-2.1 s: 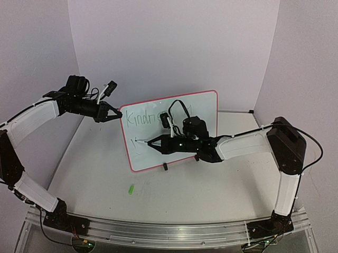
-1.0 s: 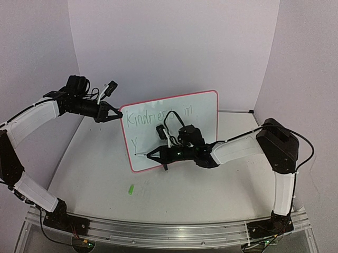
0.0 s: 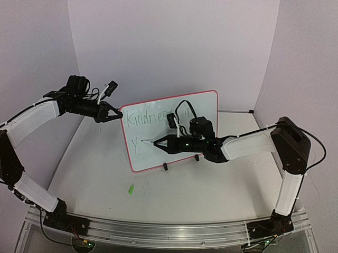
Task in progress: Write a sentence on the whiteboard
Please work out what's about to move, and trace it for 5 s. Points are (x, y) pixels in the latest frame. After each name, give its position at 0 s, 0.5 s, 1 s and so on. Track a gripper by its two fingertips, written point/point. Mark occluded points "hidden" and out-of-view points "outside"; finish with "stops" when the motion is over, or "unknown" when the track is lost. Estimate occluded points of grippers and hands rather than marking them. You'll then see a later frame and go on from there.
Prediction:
white marker pen: (154, 143) (153, 146) (157, 145) (155, 141) (155, 141) (158, 139) (160, 140) (161, 143) (163, 145) (165, 141) (165, 143)
right gripper: (154, 142)/(154, 145) (153, 145)/(153, 148) (156, 144)/(156, 147) (154, 139)/(154, 143) (154, 140)/(154, 143) (158, 138)/(158, 141) (159, 139)/(159, 142) (160, 142)/(160, 145) (162, 143)/(162, 147) (164, 140)/(164, 143) (165, 142)/(165, 145)

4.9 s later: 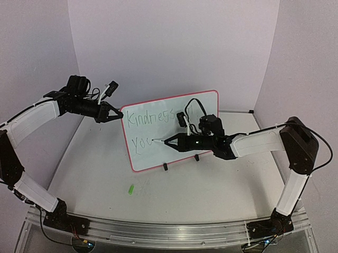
white marker pen: (165, 142) (166, 146) (167, 140) (167, 138) (169, 140) (171, 146) (170, 146) (171, 142) (172, 141) (174, 140) (177, 137)
right gripper: (164, 141)/(164, 143) (165, 145)/(165, 148) (167, 139)/(167, 142) (166, 137)/(166, 140) (168, 139)/(168, 142) (170, 145)/(170, 148) (169, 145)/(169, 148) (170, 142)/(170, 145) (171, 140)/(171, 143) (173, 139)/(173, 142) (177, 136)/(176, 139)

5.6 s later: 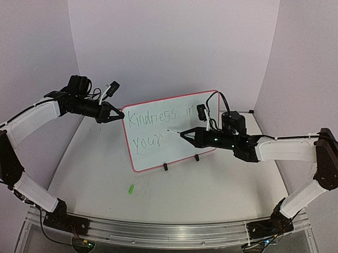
white marker pen: (181, 134) (187, 135) (185, 132) (184, 132) (184, 141) (185, 139) (186, 138) (187, 142) (188, 141) (189, 137) (190, 138)
right gripper: (181, 133)/(180, 136) (187, 134)/(186, 137) (185, 131)/(184, 134) (183, 132)/(183, 134) (183, 140)/(183, 143) (184, 137)/(184, 140) (185, 137)/(185, 140) (187, 141)/(186, 144) (188, 139)/(187, 142) stops

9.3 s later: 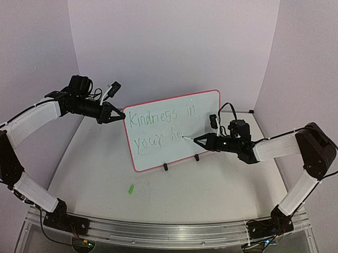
white marker pen: (194, 140) (195, 138) (196, 136) (198, 135) (201, 133) (204, 132) (200, 131) (198, 132) (198, 132) (200, 135) (200, 136)
right gripper: (194, 139)/(193, 141) (195, 137)/(194, 140) (195, 136)/(195, 138) (198, 134)/(197, 137) (201, 132)/(200, 135) (204, 131)/(203, 133) (201, 130)/(200, 133) (198, 131)/(197, 134) (198, 131)/(198, 133) (200, 134)/(199, 136) (200, 134)/(199, 137)

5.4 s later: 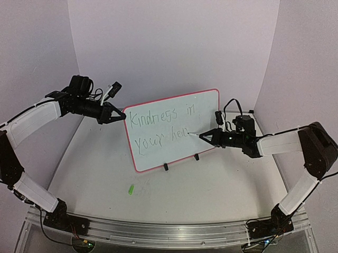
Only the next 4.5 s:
white marker pen: (200, 136) (200, 135) (200, 134) (202, 133) (204, 132) (205, 131) (206, 130) (206, 130) (205, 130) (203, 130)
right gripper: (200, 135)/(199, 138) (200, 134)/(199, 137) (200, 132)/(199, 135) (202, 131)/(201, 134) (204, 130)/(203, 133) (205, 130)/(204, 133) (206, 129)/(205, 132) (206, 129)/(205, 131) (204, 129)/(203, 132) (203, 129)/(202, 132)

